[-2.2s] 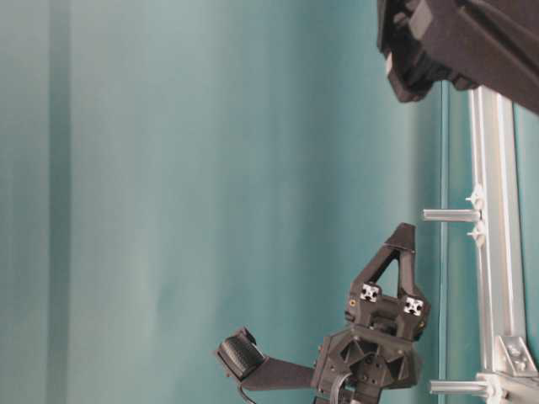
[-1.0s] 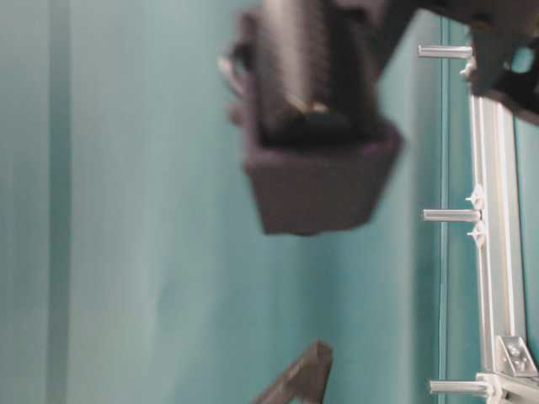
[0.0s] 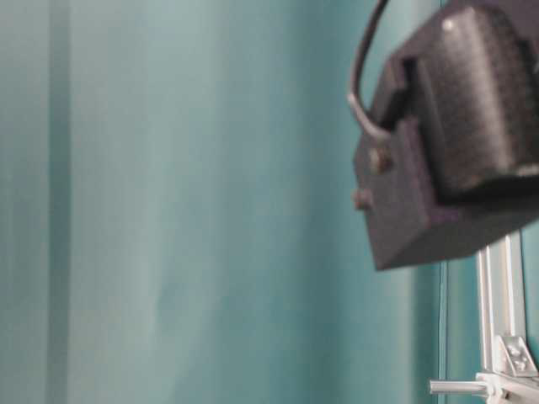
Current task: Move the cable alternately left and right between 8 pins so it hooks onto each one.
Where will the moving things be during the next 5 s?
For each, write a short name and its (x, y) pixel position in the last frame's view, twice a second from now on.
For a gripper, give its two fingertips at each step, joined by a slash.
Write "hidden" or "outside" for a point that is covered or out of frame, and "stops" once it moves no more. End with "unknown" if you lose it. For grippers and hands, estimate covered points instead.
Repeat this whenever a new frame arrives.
robot's right gripper: outside outside outside outside outside/(528, 152) outside/(537, 253) outside outside outside outside outside

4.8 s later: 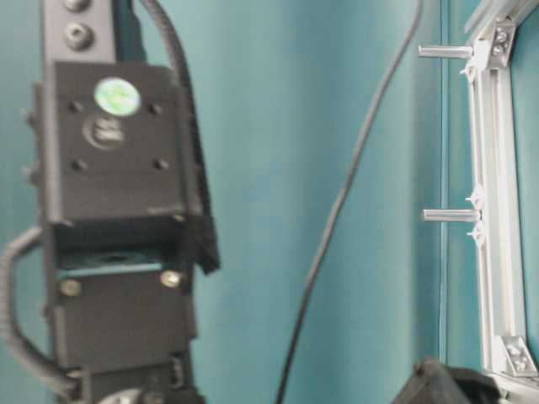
white flat cable: hidden hidden hidden (521, 338) (501, 364) (481, 389) hidden (451, 399) (443, 379) (442, 373) (449, 369)
robot's right gripper: outside outside outside (506, 349)/(500, 323) (459, 348)/(454, 327) outside/(453, 387) outside outside (411, 380)/(403, 364) (418, 373)/(410, 356) (422, 358)/(414, 340)

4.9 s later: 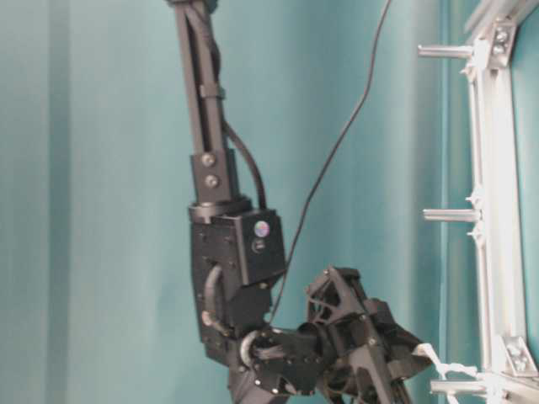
white flat cable: (446, 372) (459, 356) (472, 340) (474, 306) (474, 269) (473, 231) (455, 228) (442, 229) (441, 231) (451, 227) (457, 220)
robot's right gripper: (424, 363)/(416, 346) (431, 321)/(425, 302) (456, 304)/(449, 284) (480, 286)/(471, 267) (470, 157)/(461, 140) (457, 54)/(444, 41) (370, 66)/(356, 56) (379, 35)/(364, 28) (378, 39)/(364, 31) (418, 25)/(405, 16) (453, 21)/(441, 10)

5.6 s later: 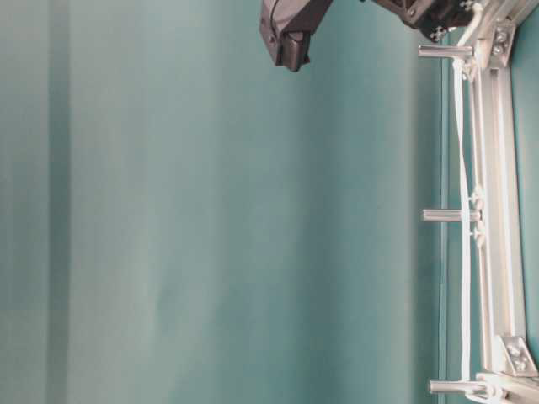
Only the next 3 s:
robot's right gripper: (478, 12)/(468, 2) (485, 18)/(476, 8) (493, 27)/(477, 5) (488, 33)/(471, 3) (430, 35)/(425, 3) (346, 8)/outside outside

